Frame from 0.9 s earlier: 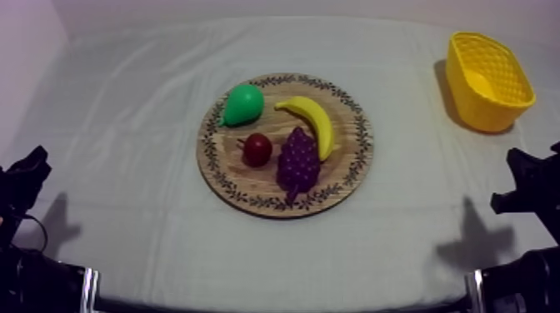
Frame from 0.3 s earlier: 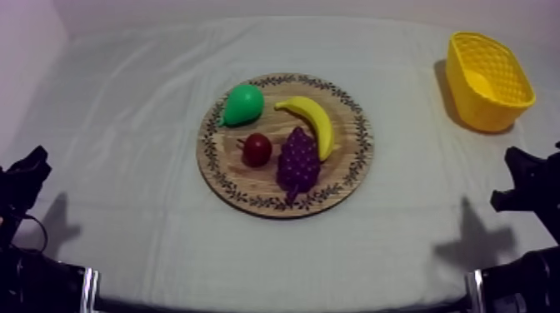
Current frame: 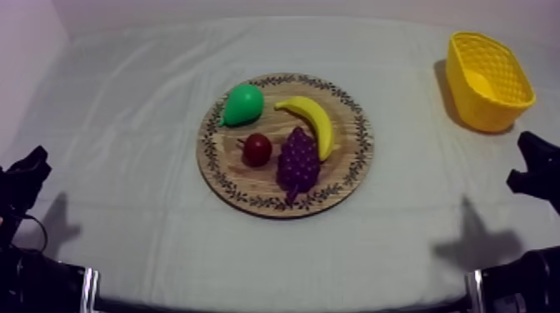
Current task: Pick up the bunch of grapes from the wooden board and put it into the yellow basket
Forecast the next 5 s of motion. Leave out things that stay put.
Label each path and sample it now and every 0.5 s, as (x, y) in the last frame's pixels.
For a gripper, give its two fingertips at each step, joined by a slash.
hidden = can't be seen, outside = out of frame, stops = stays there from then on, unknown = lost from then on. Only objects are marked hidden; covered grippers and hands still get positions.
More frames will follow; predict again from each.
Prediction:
purple bunch of grapes: (298, 163) (298, 163) (298, 163) (298, 163) (298, 163) (298, 163) (298, 163) (300, 164) (303, 165) (305, 166) (328, 119)
robot's right gripper: (522, 135)/(523, 135) (558, 67)/(558, 67) outside (401, 14)/(401, 14) (336, 68)/(369, 66) (298, 102)/(353, 96) (284, 131)/(336, 123) (275, 157)/(324, 147) (277, 160)/(319, 151) (285, 158)/(321, 150) (299, 122)/(338, 114)

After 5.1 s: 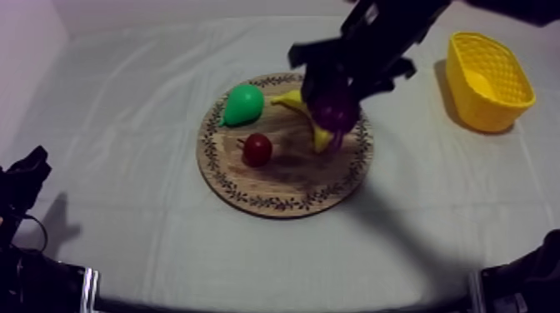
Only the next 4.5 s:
purple bunch of grapes: (333, 108) (413, 27) (475, 37) (484, 58) (492, 89) (487, 94) stops
robot's right gripper: (309, 100)/(349, 94) (388, 22)/(425, 29) (450, 32)/(482, 46) (454, 49)/(486, 65) (461, 37)/(497, 57) (489, 32)/(512, 45) (516, 64)/(528, 70) (517, 98)/(522, 99) (504, 159)/(505, 159) (511, 155)/(512, 155)

